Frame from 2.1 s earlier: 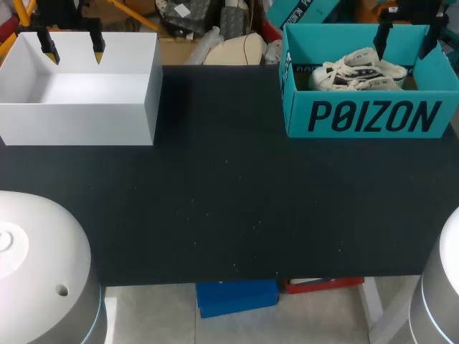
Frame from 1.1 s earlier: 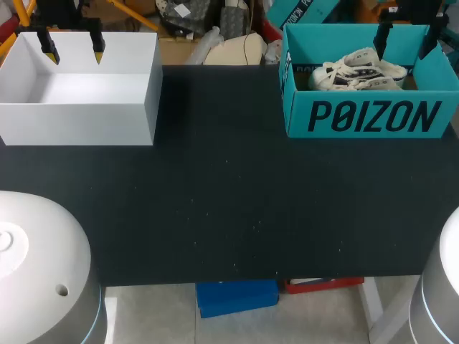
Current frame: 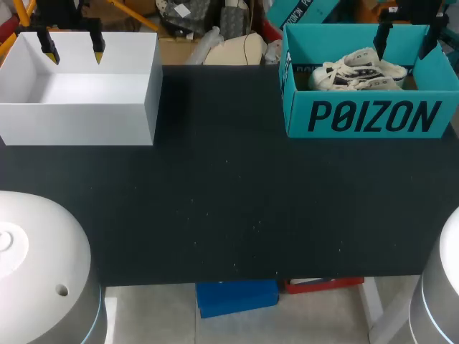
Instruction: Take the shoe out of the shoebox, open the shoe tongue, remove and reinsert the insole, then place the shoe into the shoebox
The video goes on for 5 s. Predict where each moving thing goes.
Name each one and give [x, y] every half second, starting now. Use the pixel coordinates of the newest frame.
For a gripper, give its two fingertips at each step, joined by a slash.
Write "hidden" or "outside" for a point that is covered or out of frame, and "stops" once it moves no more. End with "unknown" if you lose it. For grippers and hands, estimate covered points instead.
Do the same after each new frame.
black and white canvas sneaker: [366, 89] [366, 89] [366, 89] [366, 89] [366, 89] [366, 89] [366, 89] [366, 89] [366, 89] [369, 89] [377, 81]
robot's right gripper: [381, 59]/[417, 58] [381, 50]/[414, 45] [393, 59]/[413, 44] [402, 63]/[404, 42] [394, 59]/[386, 42] [382, 78]/[375, 64] [384, 87]/[379, 77] [380, 89]/[377, 81] [375, 99]/[372, 91] [373, 101]/[371, 98] [375, 87]/[375, 87]

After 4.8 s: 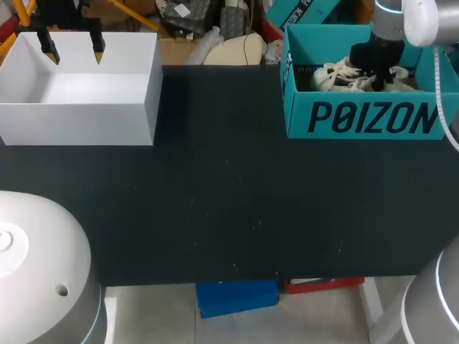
black and white canvas sneaker: [371, 90] [386, 69] [378, 63] [335, 79] [285, 100] [249, 115] [240, 120] [224, 139] [216, 164] [219, 179] [221, 186]
robot's right gripper: [372, 95]/[372, 95] [381, 70]/[381, 70] [384, 35]/[384, 34] [341, 48]/[341, 48] [269, 98]/[269, 98] [242, 105]/[242, 104] [240, 105]/[240, 104] [216, 127]/[216, 127] [213, 156]/[213, 155] [218, 172]/[218, 171] [219, 178]/[219, 178]

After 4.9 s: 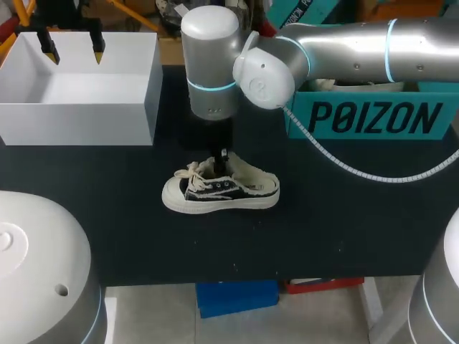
robot's right gripper: [219, 177]/[219, 177] [219, 181]/[220, 171] [210, 175]/[208, 147] [238, 174]/[230, 142] [244, 175]/[236, 143] [244, 175]/[236, 143] [245, 174]/[239, 142] [258, 181]/[255, 149] [261, 198]/[261, 167] [266, 201]/[266, 171] [261, 206]/[260, 177]

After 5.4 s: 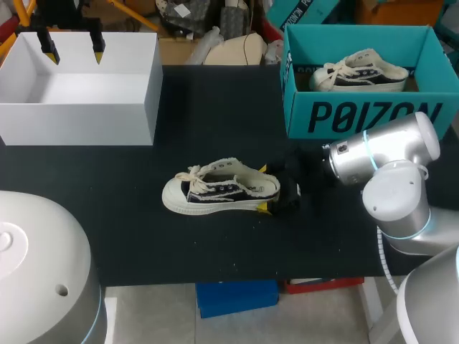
robot's left gripper: [59, 61]/[96, 61] [59, 61]/[96, 61] [78, 59]/[116, 52] [106, 76]/[145, 69] [106, 77]/[145, 69] [154, 93]/[195, 92] [185, 126]/[225, 128] [190, 123]/[230, 125] [206, 152]/[245, 157] [205, 168]/[242, 176] [201, 174]/[235, 183]

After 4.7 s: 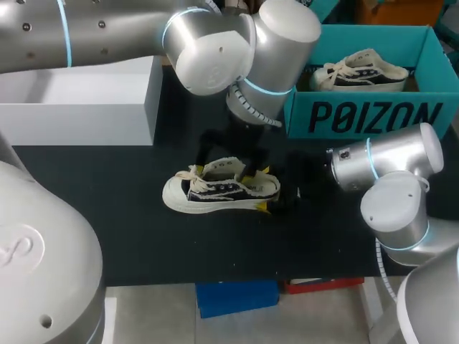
robot's left gripper: [201, 172]/[237, 180] [205, 175]/[239, 185] [207, 175]/[239, 187] [218, 179]/[228, 183] [229, 175]/[230, 175] [214, 166]/[215, 167] [192, 165]/[193, 166] [181, 176]/[182, 176] [160, 179]/[181, 183] [146, 186]/[183, 191] [173, 158]/[206, 165]

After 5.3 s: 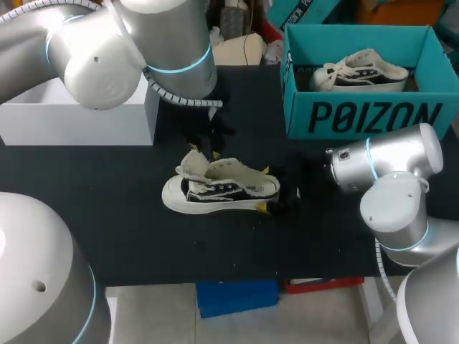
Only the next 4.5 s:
robot's left gripper: [202, 150]/[217, 155] [222, 152]/[222, 152] [221, 155]/[221, 155] [233, 153]/[233, 153] [231, 155]/[231, 155] [232, 155]/[232, 155] [231, 157]/[231, 157] [235, 176]/[235, 176] [235, 175]/[235, 175] [230, 188]/[230, 188]

